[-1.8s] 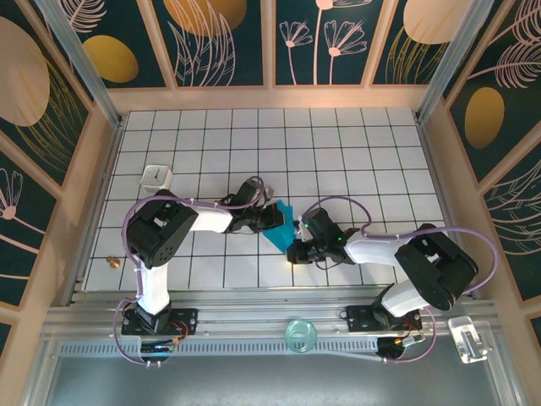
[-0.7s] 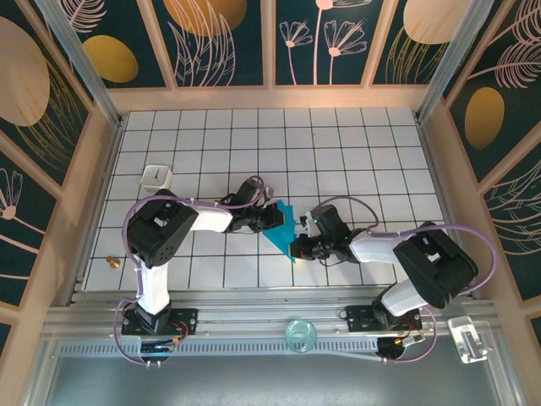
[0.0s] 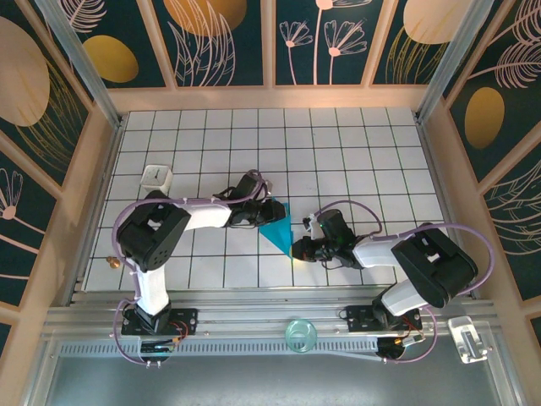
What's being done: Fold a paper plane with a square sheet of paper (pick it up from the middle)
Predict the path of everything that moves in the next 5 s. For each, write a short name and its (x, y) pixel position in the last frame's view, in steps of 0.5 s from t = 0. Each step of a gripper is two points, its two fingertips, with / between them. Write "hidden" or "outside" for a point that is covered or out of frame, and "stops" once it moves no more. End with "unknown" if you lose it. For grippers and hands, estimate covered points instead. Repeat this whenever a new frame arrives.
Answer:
robot's left gripper: (277, 217)/(284, 215) (275, 226)/(278, 225) (286, 242)/(286, 241) (286, 244)/(287, 244) (285, 241)/(285, 241) (283, 238)/(284, 238) (283, 232)/(283, 232) (281, 220)/(281, 219) (281, 209)/(282, 209) (282, 200)/(283, 200) (271, 179)/(275, 177)

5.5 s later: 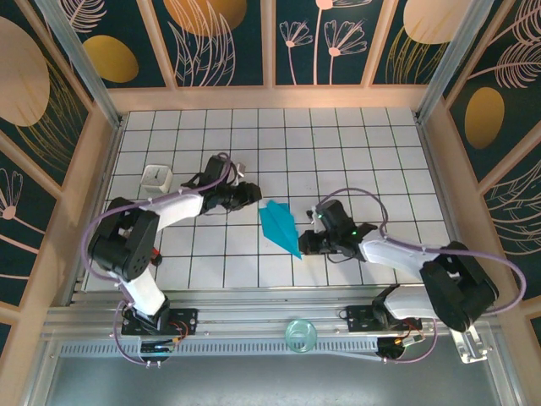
blue folded paper: (279, 227) (280, 227) (281, 228) (286, 222) (325, 200) (315, 221) (305, 226) stops
robot's left gripper: (254, 200)/(261, 197) (269, 219)/(275, 217) (264, 223)/(270, 220) (255, 217)/(261, 214) (236, 203)/(243, 199) (212, 199)/(220, 192) (228, 201)/(236, 195) (294, 231)/(295, 230) (295, 234)/(296, 234) stops
robot's right gripper: (300, 246)/(301, 246) (295, 227)/(302, 228) (286, 221)/(293, 222) (290, 220)/(290, 220) (326, 184)/(326, 184) (302, 217)/(303, 217) (279, 221)/(288, 219) (319, 218)/(327, 220) (318, 219)/(326, 220) (316, 219)/(324, 221) (321, 223)/(329, 226)

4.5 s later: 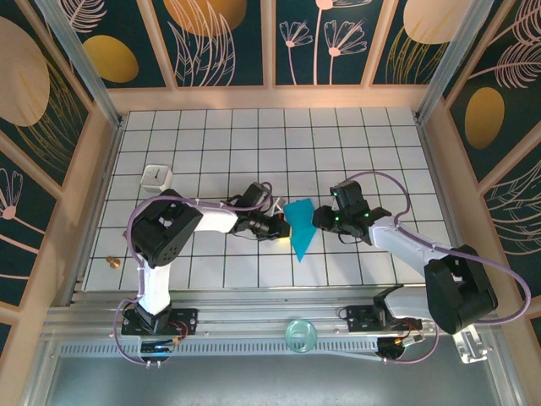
blue folded paper: (301, 225) (305, 226) (305, 226) (304, 229) (300, 228) (297, 227) (293, 225) (291, 225) stops
robot's right gripper: (316, 219)/(324, 221) (321, 223)/(329, 227) (317, 226)/(323, 228) (319, 229)/(319, 229) (312, 230)/(312, 230) (310, 230)/(310, 230) (305, 227)/(305, 227) (303, 227)/(303, 227) stops

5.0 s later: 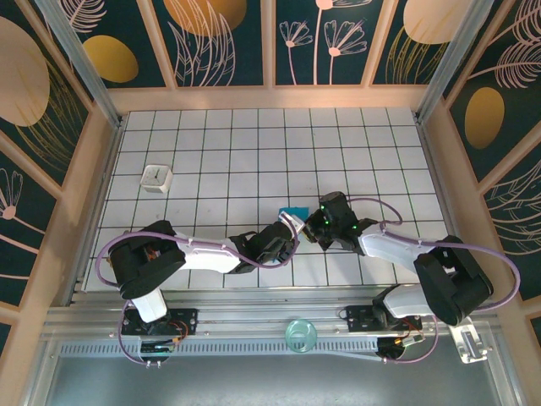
blue folded paper: (289, 228) (289, 229) (287, 230) (284, 231) (282, 233) (278, 235) stops
robot's left gripper: (291, 236)/(295, 240) (292, 238)/(292, 238) (286, 238)/(287, 239) (283, 237)/(283, 237) (279, 241)/(280, 241) (274, 241)/(274, 241) stops
robot's right gripper: (301, 230)/(301, 230) (301, 229)/(302, 231) (305, 215)/(309, 220) (313, 205)/(319, 209) (305, 212)/(311, 214) (296, 213)/(301, 215) (285, 221)/(288, 221) (281, 224)/(283, 225) (281, 225)/(283, 225) (279, 230)/(282, 230) (280, 233)/(282, 233)

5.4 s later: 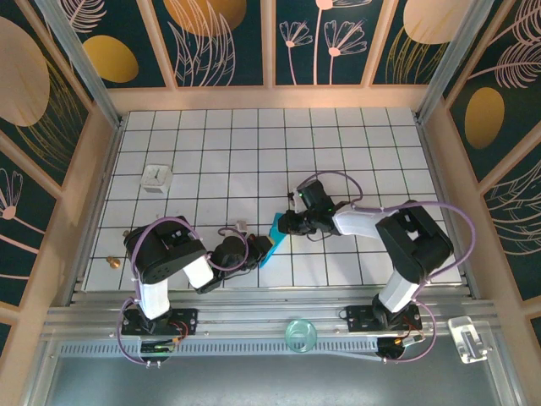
robot's left gripper: (272, 242)/(273, 242) (268, 241)/(268, 241) (267, 242)/(267, 242) (266, 243)/(267, 241) (260, 242)/(267, 237) (261, 246)/(270, 245) (265, 252)/(267, 252) (266, 253)/(267, 253) (266, 255)/(267, 255) (267, 256)/(268, 256) (263, 259)/(267, 258)
robot's right gripper: (279, 228)/(282, 228) (281, 216)/(284, 216) (275, 226)/(277, 226) stops

